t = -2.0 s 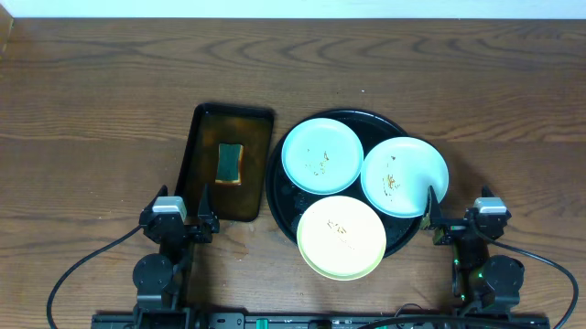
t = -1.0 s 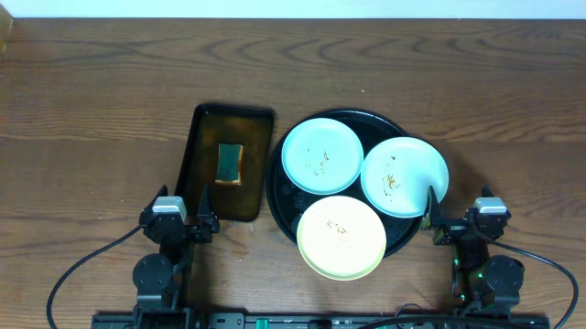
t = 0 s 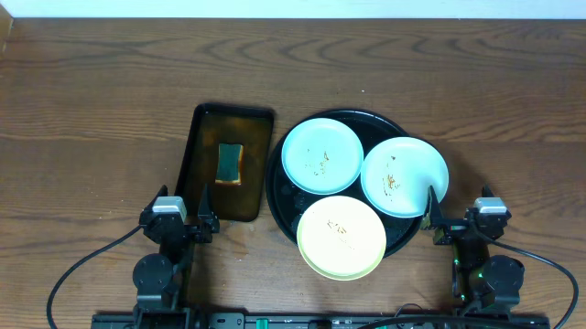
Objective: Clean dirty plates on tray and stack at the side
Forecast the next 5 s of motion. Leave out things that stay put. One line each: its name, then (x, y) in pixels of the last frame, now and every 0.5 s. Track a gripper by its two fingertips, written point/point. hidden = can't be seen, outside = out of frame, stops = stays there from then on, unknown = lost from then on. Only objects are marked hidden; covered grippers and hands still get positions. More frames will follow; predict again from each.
green and orange sponge: (229, 164) (229, 164) (229, 164) (229, 164) (229, 164) (229, 164) (229, 164) (229, 164) (230, 164) (230, 151) (228, 154)
robot's left gripper: (166, 188)/(204, 187) (166, 190)/(204, 187) (167, 204)/(204, 200) (162, 192)/(201, 187) (164, 184)/(203, 180) (181, 144)/(216, 143) (215, 158)/(240, 162) (220, 166)/(238, 169) (228, 167)/(230, 168) (223, 153)/(224, 153) (222, 158)/(224, 158)
robot's right gripper: (432, 187)/(481, 187) (436, 187)/(485, 189) (439, 187)/(488, 192) (430, 176)/(477, 181) (417, 162)/(462, 163) (417, 161)/(462, 162) (417, 160)/(462, 161) (417, 160)/(462, 161) (426, 164)/(473, 167) (438, 164)/(472, 168) (432, 166)/(452, 169)

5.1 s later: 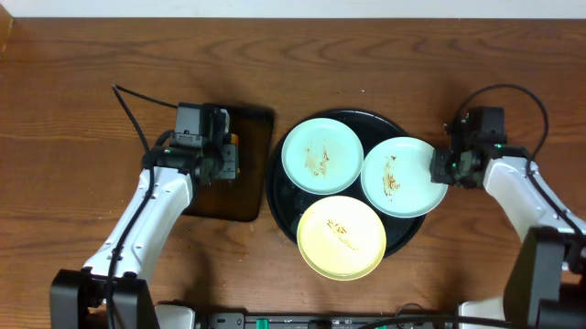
green and orange sponge: (228, 154) (228, 154) (228, 154) (229, 149) (233, 131) (279, 109) (343, 140) (396, 175) (393, 182) (391, 168) (391, 165)
light blue plate: (405, 177) (403, 174) (399, 166) (398, 179) (401, 181) stops
robot's left gripper: (222, 159)/(224, 159) (222, 160)/(224, 160) (222, 160)/(224, 160) (222, 156)/(224, 156) (226, 138)/(228, 138) (279, 114)/(280, 114) (343, 148)/(344, 148) (393, 176)/(394, 177) (387, 184)/(388, 185) (383, 161)/(384, 162) (392, 149)/(394, 150)
robot's right gripper: (432, 169)/(448, 171) (435, 171)/(440, 172) (438, 170)/(438, 170) (438, 183)/(438, 183) stops

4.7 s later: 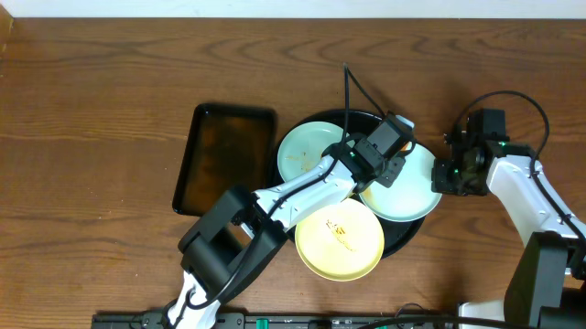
green and orange sponge: (392, 161) (390, 167) (388, 176) (379, 170) (369, 162) (348, 156) (302, 140) (266, 140) (259, 141) stops
light blue plate: (399, 181) (399, 185) (398, 191) (397, 190) (397, 187) (404, 181) (420, 171) (437, 168) (453, 167) stops
robot's left gripper: (386, 155)/(387, 156) (389, 159)/(391, 160) (381, 179)/(382, 180) (383, 198)/(385, 199) (357, 158)/(359, 159) (347, 161)/(348, 161) (297, 137)/(298, 137) (257, 135)/(258, 135) stops
robot's right gripper: (440, 183)/(440, 183) (440, 183)/(440, 183) (438, 185)/(438, 185) (438, 184)/(438, 184) (438, 182)/(439, 182) (439, 179)/(439, 179) (464, 153)/(464, 153) (445, 144)/(447, 144) (475, 153)/(490, 156) (495, 169)/(500, 172) (484, 182)/(500, 192)

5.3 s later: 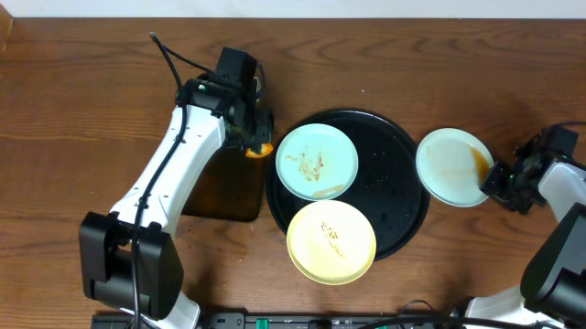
light blue plate: (456, 167) (454, 163) (440, 160) (433, 149) (410, 150) (394, 149) (395, 143) (406, 133) (449, 132) (479, 142) (479, 152)
robot's right gripper: (483, 188)/(493, 196) (486, 185)/(486, 185) (474, 177)/(474, 177) (477, 152)/(477, 152) (451, 143)/(451, 143) (421, 131)/(421, 131) (417, 122)/(417, 122) (423, 118)/(423, 118) (495, 125)/(495, 125) (538, 159)/(538, 159) (473, 130)/(488, 137)

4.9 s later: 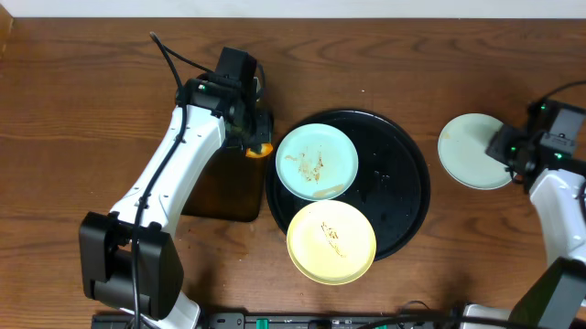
green and orange sponge: (259, 143) (265, 141) (288, 144) (310, 151) (332, 162) (340, 173) (311, 158) (295, 150) (272, 140) (238, 136) (238, 137)
light blue plate: (317, 162) (317, 162) (323, 162) (328, 163) (331, 164) (331, 164) (331, 164) (333, 164) (341, 163) stops
robot's left gripper: (254, 138)/(256, 138) (263, 136)/(265, 135) (290, 140)/(292, 140) (306, 142)/(308, 142) (332, 159)/(333, 160) (338, 171)/(339, 171) (305, 156)/(306, 156) (291, 141)/(292, 142) (261, 133)/(263, 133) (231, 131)/(233, 131) (230, 133)/(232, 133)
robot's right gripper: (489, 135)/(504, 142) (366, 150)/(381, 149) (358, 169)/(365, 170) (368, 165)/(368, 165) (371, 166)/(371, 166) (371, 167)/(371, 167) (371, 167)/(371, 167) (373, 166)/(373, 166) (389, 147)/(389, 147) (393, 141)/(399, 141) (388, 157)/(397, 158)

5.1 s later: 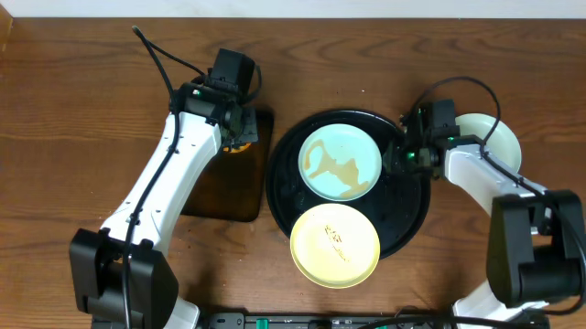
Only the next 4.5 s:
light blue plate: (340, 163) (330, 161) (329, 161) (329, 162) (345, 155) (369, 143) (369, 132) (374, 126) (401, 121) (464, 125)
robot's right gripper: (382, 159)/(391, 161) (368, 155)/(382, 158) (359, 155)/(374, 159) (364, 164)/(366, 165) (379, 158)/(379, 158) (417, 133)/(417, 133) (407, 118)/(407, 118) (405, 109)/(405, 109) (434, 112)/(434, 112) (520, 141)/(520, 141)

